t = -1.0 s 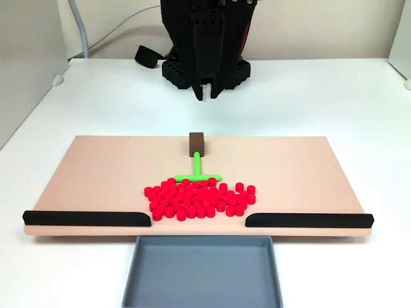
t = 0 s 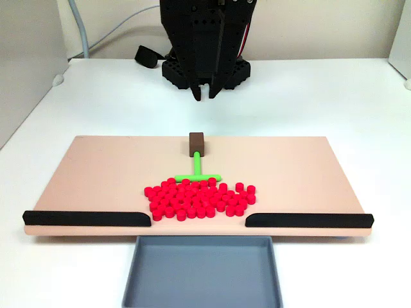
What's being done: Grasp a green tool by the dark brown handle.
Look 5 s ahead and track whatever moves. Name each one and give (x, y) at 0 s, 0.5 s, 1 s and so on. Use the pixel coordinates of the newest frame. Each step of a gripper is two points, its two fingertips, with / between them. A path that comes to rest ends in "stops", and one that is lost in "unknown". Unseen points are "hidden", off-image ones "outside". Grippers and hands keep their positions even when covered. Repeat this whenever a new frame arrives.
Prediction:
green T-shaped tool with brown handle: (197, 158) (197, 158) (197, 158) (197, 158) (197, 158) (197, 158) (197, 158) (197, 158) (198, 154) (198, 134) (211, 113)
gripper: (203, 100)/(203, 100) (187, 117)/(187, 117) (185, 127)/(202, 127) (180, 132)/(210, 131) (180, 145)/(207, 144) (186, 146)/(210, 146) (187, 146)/(207, 147) (187, 147)/(206, 147) (189, 147)/(199, 147) (192, 133)/(202, 133) (200, 94)/(210, 95)

